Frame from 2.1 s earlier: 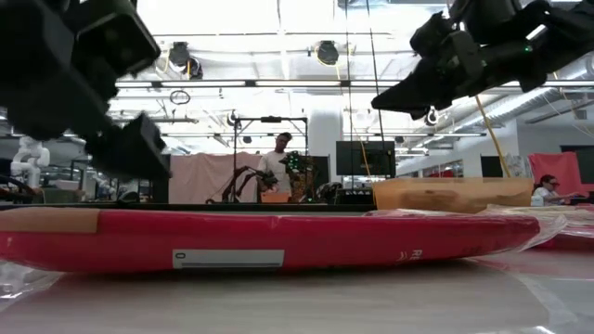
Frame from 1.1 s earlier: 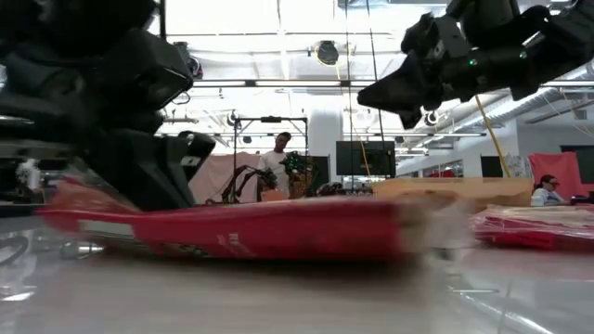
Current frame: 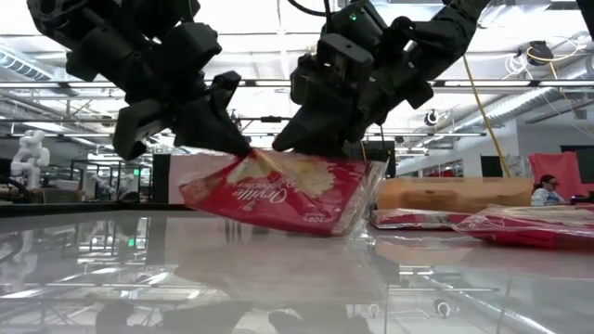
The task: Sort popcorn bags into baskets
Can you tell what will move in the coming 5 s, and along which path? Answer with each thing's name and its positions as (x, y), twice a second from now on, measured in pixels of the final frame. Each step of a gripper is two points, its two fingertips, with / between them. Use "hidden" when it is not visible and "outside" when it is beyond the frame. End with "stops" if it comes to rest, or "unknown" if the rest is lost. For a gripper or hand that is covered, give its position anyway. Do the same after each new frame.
red popcorn bag: (286, 192) (286, 182) (308, 124) (331, 65) (327, 49) (316, 54) (311, 61) (317, 70) (324, 80) (356, 85) (392, 92)
robot's left gripper: (250, 153)/(249, 153) (265, 130)/(264, 134) (265, 119)/(271, 118) (287, 88)/(291, 81) (290, 55)/(298, 35) (294, 49)/(295, 47) (293, 52)/(293, 51) (294, 46)/(294, 45) (292, 51)/(296, 35) (287, 76)/(297, 58) (288, 78)/(296, 65)
robot's right gripper: (278, 142)/(280, 164) (285, 153)/(286, 156) (324, 111)/(324, 112) (347, 53)/(347, 54) (342, 41)/(342, 42) (332, 45)/(332, 45) (341, 62)/(341, 70) (335, 64)/(335, 65) (341, 72)/(341, 73) (377, 73)/(377, 73) (411, 84)/(411, 84)

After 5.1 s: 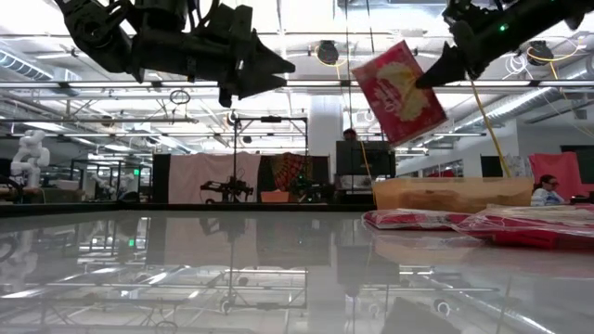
red popcorn bag: (399, 94) (439, 126) (457, 149) (462, 153) hidden hidden hidden hidden hidden hidden hidden
robot's left gripper: (288, 81)/(295, 69) (286, 98)/(293, 87) (286, 102)/(292, 92) (286, 102)/(292, 93) (286, 103)/(292, 93) (285, 105)/(291, 95) (285, 106)/(291, 97) (285, 106)/(291, 97) (295, 121)/(298, 112) (374, 182)/(384, 194) (391, 218)/(397, 229)
robot's right gripper: (418, 85)/(418, 85) (450, 112)/(450, 112) (467, 136)/(468, 136) (471, 141)/(474, 141) (467, 153)/(472, 152) (464, 184)/(468, 183) (480, 191)/(481, 190) (489, 184)/(490, 184) (450, 146)/(450, 146) (436, 138)/(437, 138) (421, 132)/(421, 132)

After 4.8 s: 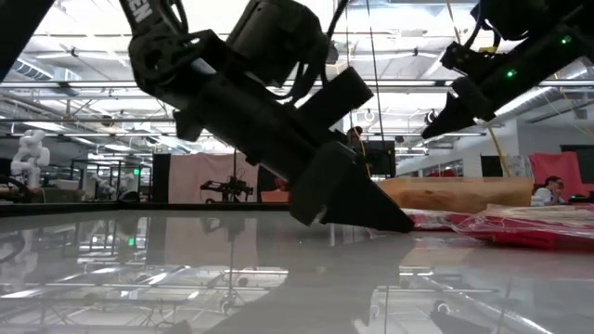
red popcorn bag: (420, 220) (415, 202) (359, 164) (352, 158) (365, 145) (379, 132) (393, 112) (412, 145) (412, 155) (416, 166) hidden
robot's left gripper: (394, 208)/(406, 225) (386, 194)/(387, 195) (340, 120)/(340, 120) (329, 112)/(329, 112) (332, 107)/(333, 105) (309, 119)/(319, 115) (318, 119)/(328, 111) (328, 105)/(335, 93) stops
robot's right gripper: (425, 136)/(426, 136) (416, 125)/(416, 125) (401, 115)/(401, 116) (380, 139)/(380, 138) (367, 136)/(367, 136) (390, 115)/(390, 115) (400, 94)/(400, 95) (413, 124)/(413, 124) (413, 140)/(414, 141) (418, 151)/(422, 154) (412, 155)/(421, 157)

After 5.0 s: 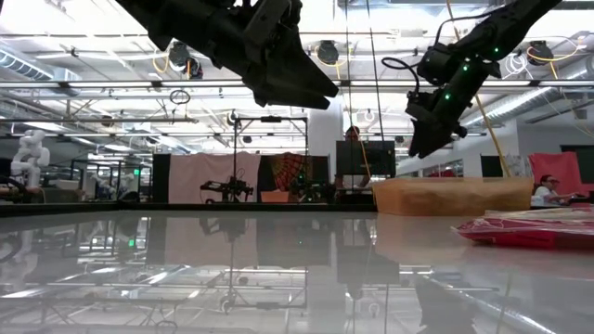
red popcorn bag: (538, 228) (538, 228) (538, 228) (538, 228) (510, 216) (463, 195) (416, 174) (410, 169) (416, 170) (386, 140) (348, 102)
robot's left gripper: (328, 104)/(335, 93) (332, 109)/(338, 97) (380, 137)/(388, 122) (444, 184)/(499, 153) (459, 240)/(498, 240) (427, 183)/(428, 183) (369, 124)/(369, 124) (372, 116)/(372, 116) (379, 108)/(378, 108) (326, 85)/(332, 95) (259, 112)/(268, 113)
robot's right gripper: (412, 155)/(421, 157) (401, 161)/(406, 164) (408, 129)/(406, 137) (408, 114)/(404, 121) (406, 87)/(405, 94) (406, 74)/(404, 84) (424, 122)/(419, 135) (405, 128)/(391, 144) (409, 147)/(400, 157) (393, 151)/(393, 152) (361, 118)/(361, 118)

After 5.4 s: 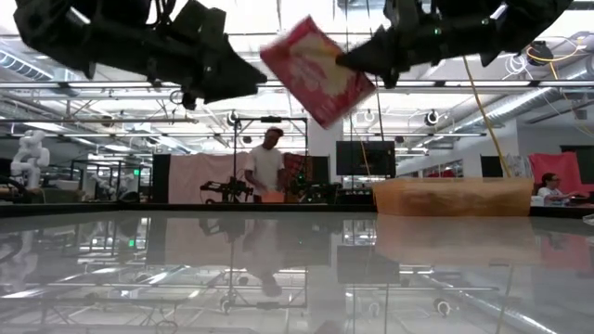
red popcorn bag: (317, 72) (307, 62) (297, 52) (292, 49) (294, 79) (295, 94) (302, 94) (351, 86) (417, 101) (445, 119) (455, 130)
robot's left gripper: (258, 92)/(267, 83) (260, 58)/(273, 39) (267, 59)/(272, 42) (269, 43)/(269, 42) (273, 74)/(272, 73) (272, 88)/(272, 88) (272, 89)/(272, 88) (272, 107)/(274, 95) (270, 116)/(273, 102) (269, 119)/(272, 106) (270, 119)/(271, 108)
robot's right gripper: (339, 65)/(339, 65) (328, 31)/(328, 31) (318, 38)/(318, 38) (314, 46)/(314, 47) (326, 87)/(330, 95) (328, 89)/(332, 98) (318, 88)/(318, 89) (365, 82)/(365, 83) (426, 81)/(426, 81) (453, 108)/(453, 108) (458, 104)/(458, 104)

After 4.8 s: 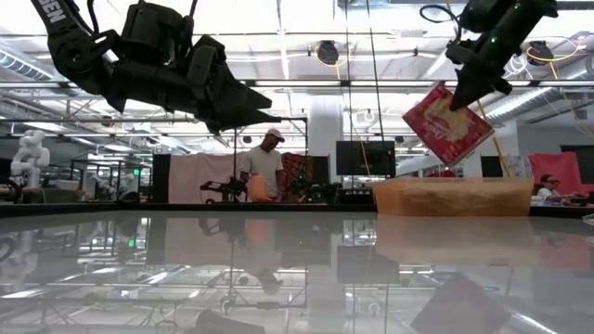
red popcorn bag: (448, 124) (466, 139) (467, 148) (469, 156) hidden hidden hidden hidden hidden hidden hidden
robot's left gripper: (270, 118)/(272, 105) (270, 119)/(271, 108) (270, 120)/(271, 109) (270, 120)/(271, 109) (270, 120)/(271, 108) (269, 121)/(271, 109) (269, 121)/(272, 108) (269, 122)/(272, 108) (274, 101)/(275, 81) (269, 76)/(269, 48) (252, 70)/(250, 34)
robot's right gripper: (453, 110)/(453, 111) (471, 124)/(472, 124) (469, 135)/(470, 135) (477, 144)/(485, 140) (477, 145)/(488, 137) (456, 170)/(460, 168) (473, 182)/(473, 182) (454, 155)/(454, 155) (463, 123)/(463, 123) (551, 137)/(539, 151) outside

